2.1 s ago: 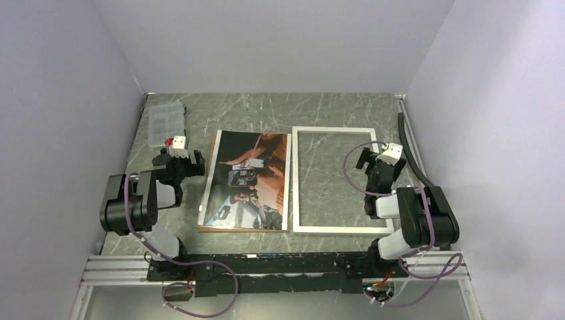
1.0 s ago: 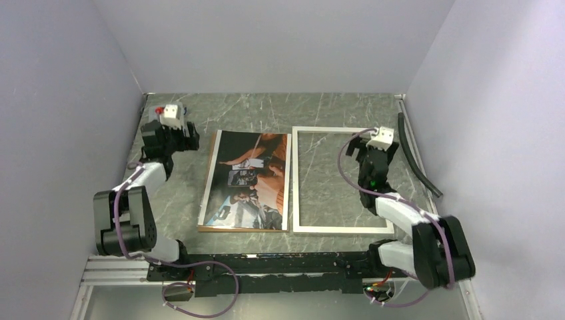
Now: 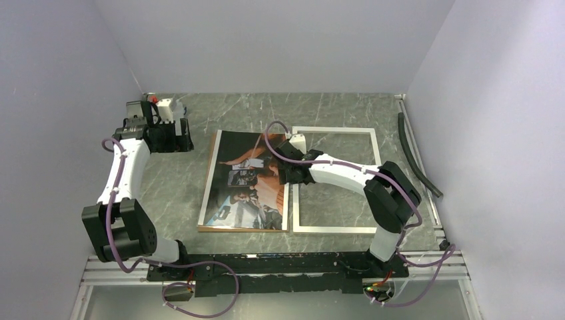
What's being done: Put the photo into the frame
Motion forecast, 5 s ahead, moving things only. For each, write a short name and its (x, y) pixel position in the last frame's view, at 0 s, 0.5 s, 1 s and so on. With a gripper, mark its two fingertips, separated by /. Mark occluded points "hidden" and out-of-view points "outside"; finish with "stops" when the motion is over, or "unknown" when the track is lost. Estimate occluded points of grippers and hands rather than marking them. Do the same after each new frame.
wooden picture frame: (338, 178) (338, 178) (332, 177) (313, 171) (293, 162) (279, 154) (285, 151) (296, 148) (301, 148) (313, 148) (324, 149)
photo print: (247, 179) (247, 179) (241, 179) (228, 179) stops
brown backing board: (245, 180) (245, 180) (241, 180) (229, 180) stops
clear plastic sheet: (247, 179) (247, 179) (241, 179) (228, 179) stops
robot's left gripper: (170, 148)/(193, 147) (169, 150)/(192, 149) (166, 150)/(189, 150) (166, 152)/(189, 152) (177, 152)/(198, 153) (205, 146)/(223, 150) (242, 125)/(260, 133) (269, 113)/(286, 123) (274, 111)/(292, 121) (283, 110)/(300, 120) (236, 127)/(256, 134)
robot's right gripper: (288, 178)/(307, 176) (292, 186)/(306, 185) (285, 184)/(291, 184) (272, 184)/(278, 184) (254, 158)/(260, 158) (250, 144)/(255, 146) (267, 137)/(271, 140) (280, 125)/(292, 135) (291, 135)/(311, 139) (310, 136)/(323, 136) (334, 140)/(341, 140)

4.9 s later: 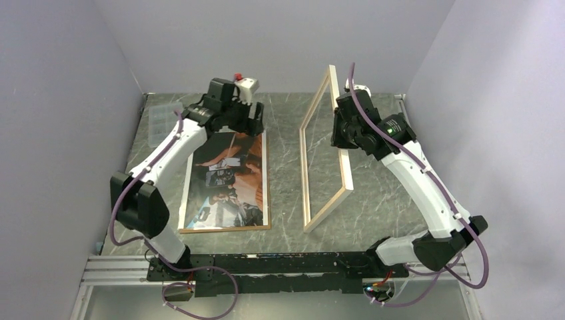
wooden picture frame: (324, 149) (326, 149) (320, 155) (313, 163) (311, 166) (310, 168) (309, 169) (314, 171) (314, 171) (315, 170) (322, 170)
robot's left gripper: (245, 123)/(264, 130) (223, 140)/(243, 146) (222, 142)/(242, 147) (221, 146)/(241, 152) (226, 159)/(243, 167) (225, 159)/(242, 167) (218, 156)/(235, 165) (209, 154)/(228, 161) (165, 149)/(187, 152) (152, 175)/(173, 176) (157, 176)/(176, 177)
robot's right gripper: (333, 140)/(340, 140) (344, 139)/(350, 140) (351, 161)/(357, 162) (350, 170)/(356, 169) (356, 177)/(362, 176) (354, 185)/(360, 185) (354, 187)/(360, 186) (353, 184)/(367, 183) (265, 160)/(283, 158) (265, 180)/(276, 178) (274, 177)/(288, 175)

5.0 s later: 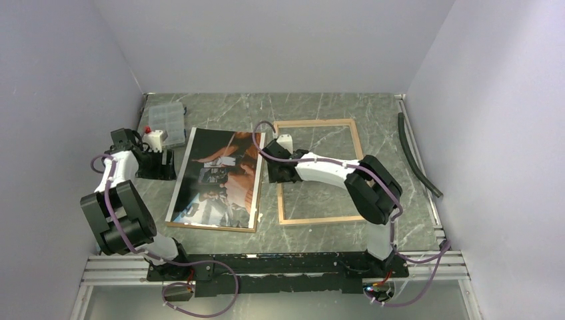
robot's left gripper: (157, 176)/(176, 177) (160, 172)/(177, 172) (170, 168)/(184, 170) (180, 174)/(183, 174) (183, 174)/(183, 174) (186, 173)/(186, 173) (184, 174)/(184, 174) (176, 161)/(176, 161) (189, 161)/(189, 161) stops
robot's right gripper: (275, 178)/(288, 176) (246, 167)/(262, 167) (250, 173)/(265, 174) (247, 171)/(262, 173) (248, 171)/(262, 174) (235, 163)/(250, 165) (246, 165)/(261, 168) (259, 163)/(275, 165) (256, 157)/(272, 161) (253, 156)/(269, 161) (248, 152)/(263, 156)

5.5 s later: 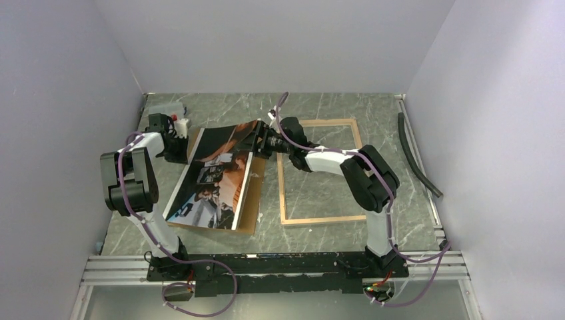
wooden picture frame: (323, 170) (323, 170) (323, 170) (323, 170) (323, 170) (323, 170) (323, 170) (323, 170) (323, 170) (317, 175) (314, 178)
clear plastic sheet: (215, 177) (215, 181) (215, 186) (224, 177) (250, 161) (294, 144) (338, 143) (352, 144) (345, 144) (336, 146) (310, 148)
robot's left gripper: (188, 163)/(188, 163) (181, 162)/(182, 162) (174, 166)/(176, 166) (177, 171)/(179, 171) (179, 163)/(190, 164) (202, 130)/(219, 134) (247, 152)/(262, 158) (273, 170)/(284, 176) (277, 171)/(284, 176) (271, 173)/(277, 178) (256, 153)/(272, 164)
robot's right gripper: (235, 147)/(244, 152) (240, 148)/(248, 154) (245, 151)/(247, 152) (262, 141)/(262, 141) (286, 111)/(286, 111) (325, 101)/(325, 101) (359, 114)/(359, 114) (371, 118)/(371, 118) (366, 120)/(366, 120) (359, 122)/(359, 122) (347, 122)/(347, 122)

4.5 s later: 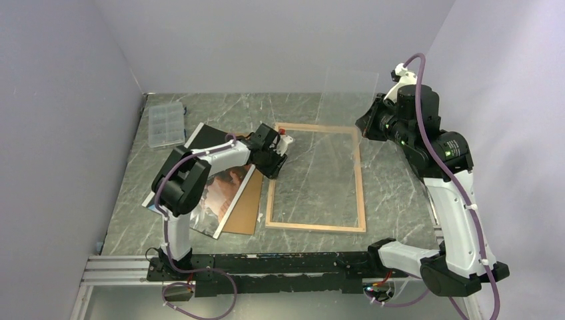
clear plastic sheet: (335, 146) (308, 148) (293, 155) (292, 166) (295, 172) (296, 174) stops
robot's left gripper: (270, 173)/(276, 178) (255, 149)/(271, 159) (237, 138)/(251, 145) (233, 161)/(245, 167) (242, 175)/(251, 181) (247, 180)/(253, 185) (252, 182)/(258, 187) (252, 183)/(257, 188) stops
robot's right gripper: (359, 122)/(359, 122) (346, 122)/(346, 122) (322, 129)/(322, 129) (326, 149)/(326, 149) (332, 152)/(333, 153) (336, 146)/(336, 146) (333, 153)/(336, 155) (330, 158)/(348, 167) (326, 187)/(344, 200) (319, 196)/(327, 204) (314, 188)/(319, 195)

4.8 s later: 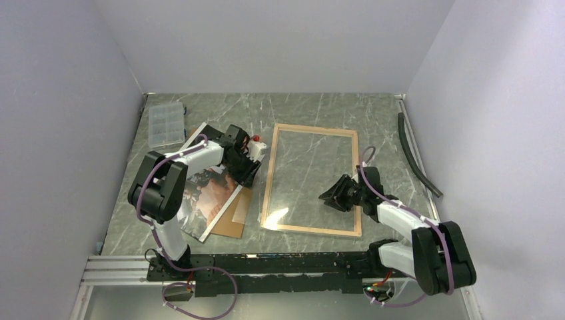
clear plastic sheet: (293, 178) (294, 173) (298, 170) (305, 168) (309, 167) stops
robot's left gripper: (247, 183)/(252, 188) (250, 185)/(255, 190) (244, 170)/(254, 177) (248, 172)/(256, 177) (252, 176)/(259, 180) (253, 179)/(259, 183) (255, 180)/(259, 183) (259, 183)/(263, 185) (262, 188)/(264, 189) stops
robot's right gripper: (319, 196)/(324, 201) (311, 190)/(315, 195) (329, 170)/(329, 170) (338, 173)/(338, 173) (345, 175)/(345, 175) (343, 170)/(343, 170) (340, 166)/(340, 166) (339, 169)/(339, 169) (338, 168)/(338, 168) stops

